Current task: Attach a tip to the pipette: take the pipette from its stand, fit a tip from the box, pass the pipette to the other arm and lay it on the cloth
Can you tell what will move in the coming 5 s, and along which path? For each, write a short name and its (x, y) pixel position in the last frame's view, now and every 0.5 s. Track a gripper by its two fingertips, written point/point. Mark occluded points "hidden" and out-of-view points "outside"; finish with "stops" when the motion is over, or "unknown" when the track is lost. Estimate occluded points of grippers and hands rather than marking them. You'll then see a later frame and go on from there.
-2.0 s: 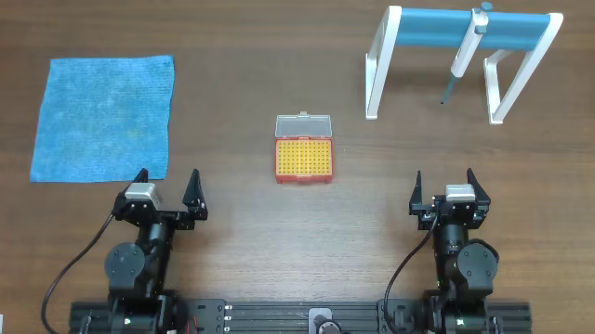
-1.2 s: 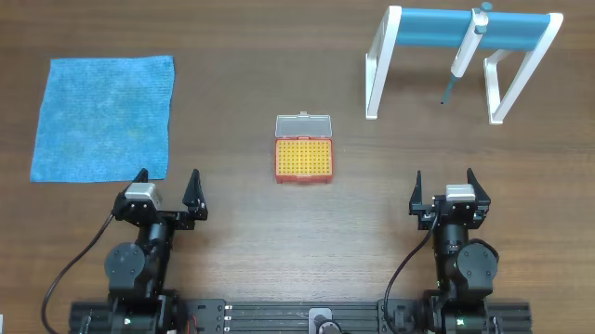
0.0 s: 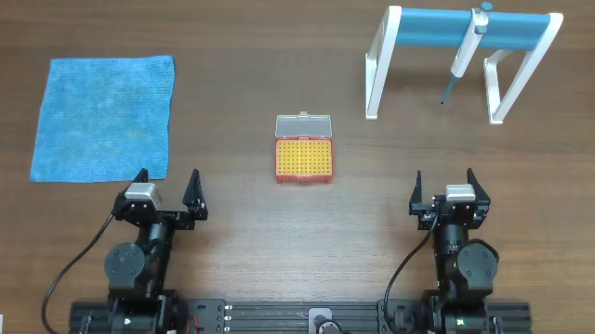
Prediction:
white and blue pipette: (467, 51) (467, 51) (467, 51) (467, 51) (467, 51) (467, 51) (467, 51) (468, 50) (465, 49) (474, 40) (362, 61)
robot's right gripper: (420, 173)/(465, 171) (420, 173)/(464, 171) (424, 164)/(467, 166) (432, 67)/(476, 71) (439, 65)/(479, 72) (448, 62)/(488, 70) (443, 58)/(483, 63) (446, 53)/(473, 53) (455, 54)/(461, 54) (466, 42)/(472, 42) (352, 63)/(358, 60)

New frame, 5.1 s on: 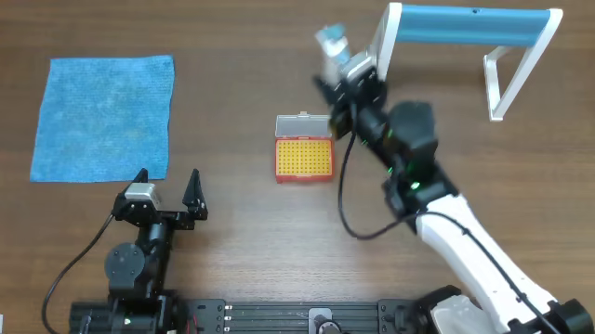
white and blue pipette: (334, 67) (323, 89) (312, 111) (304, 128) (304, 124) stops
robot's right gripper: (324, 71)/(329, 68) (296, 126)/(300, 121) (290, 129)/(294, 124) (289, 126)/(293, 122) (291, 124)/(295, 120) (292, 124)/(296, 120) (292, 124)/(296, 120) (289, 127)/(293, 123) stops

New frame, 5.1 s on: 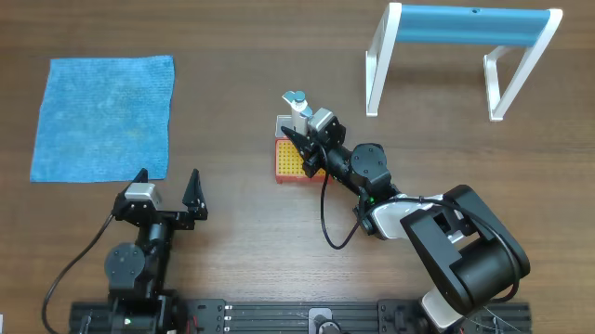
white and blue pipette: (300, 122) (303, 124) (306, 120) (308, 121) (305, 135) (306, 136) (297, 165) (295, 171) (293, 177) (287, 178) (264, 161)
yellow pipette tip: hidden hidden hidden (300, 164) (287, 189) (285, 206) (292, 249) (294, 255) (296, 262) (295, 263) (284, 242)
robot's left gripper: (148, 170)/(195, 171) (148, 170)/(195, 171) (148, 170)/(195, 171) (148, 170)/(195, 171) (148, 170)/(195, 171) (184, 176)/(199, 169) (206, 180)/(214, 174) (268, 149)/(275, 156) (300, 147)/(300, 148) (299, 145)/(299, 147) (266, 123)/(266, 124)
robot's right gripper: (288, 127)/(292, 124) (290, 129)/(294, 125) (292, 118)/(296, 114) (288, 126)/(291, 121) (280, 150)/(283, 146) (285, 137)/(288, 134) (278, 178)/(279, 176) (275, 200)/(276, 198) (276, 200)/(277, 198) (273, 199)/(276, 195) (298, 166)/(305, 162)

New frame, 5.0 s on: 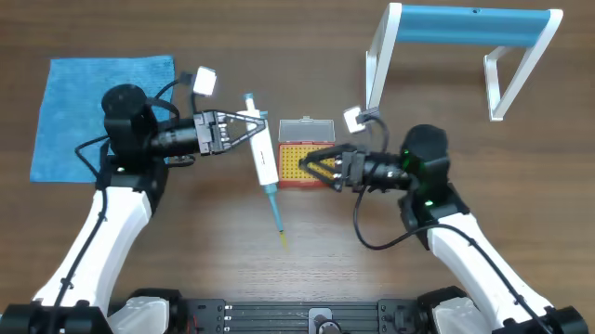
white and blue pipette: (264, 161) (215, 175) (126, 149) (78, 111) (82, 101) (94, 103) (99, 105) (97, 109) (93, 112) stops
yellow pipette tip: (284, 242) (251, 253) (159, 231) hidden hidden hidden hidden hidden hidden hidden (85, 169)
robot's left gripper: (266, 123)/(266, 124) (224, 156)/(227, 153) (103, 117)/(111, 114) (64, 59)/(73, 58) (93, 87)/(100, 88) (99, 76)/(106, 76) (96, 77)/(102, 77) (99, 80)/(105, 80) (82, 78)/(120, 76) (56, 77)/(102, 72) (104, 129)/(158, 123)
robot's right gripper: (298, 166)/(305, 162) (324, 139)/(328, 133) (323, 140)/(327, 135) (312, 149)/(318, 149) (301, 140)/(309, 143) (302, 137)/(310, 141) (302, 137)/(310, 142) (303, 135)/(311, 139) (303, 134)/(312, 139) (318, 120)/(326, 117) (425, 128)/(437, 107)

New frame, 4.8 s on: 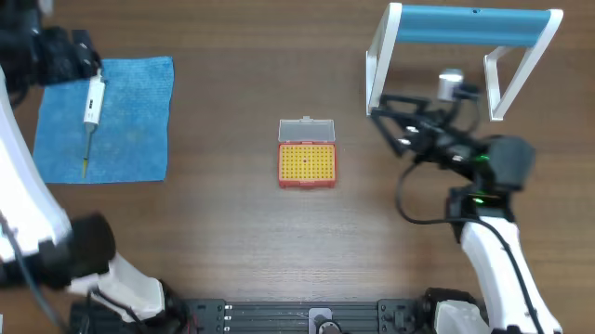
robot's left gripper: (48, 73)/(101, 63) (160, 188)/(209, 183) (183, 200)/(225, 192) (128, 216)/(182, 222) (109, 228)/(164, 232) (135, 216)/(185, 220) (121, 222)/(171, 219) (128, 205)/(175, 198) (138, 172)/(182, 169) stops
robot's right gripper: (373, 111)/(380, 100) (455, 161)/(488, 129) (462, 175)/(495, 156) (466, 171)/(504, 152) (470, 173)/(509, 162) (466, 178)/(484, 181) stops

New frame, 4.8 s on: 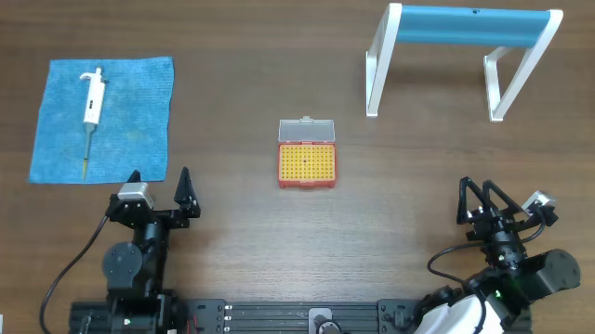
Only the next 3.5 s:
robot's right gripper: (466, 178)/(484, 181) (459, 177)/(480, 179) (407, 176)/(445, 176) (408, 178)/(451, 174) stops

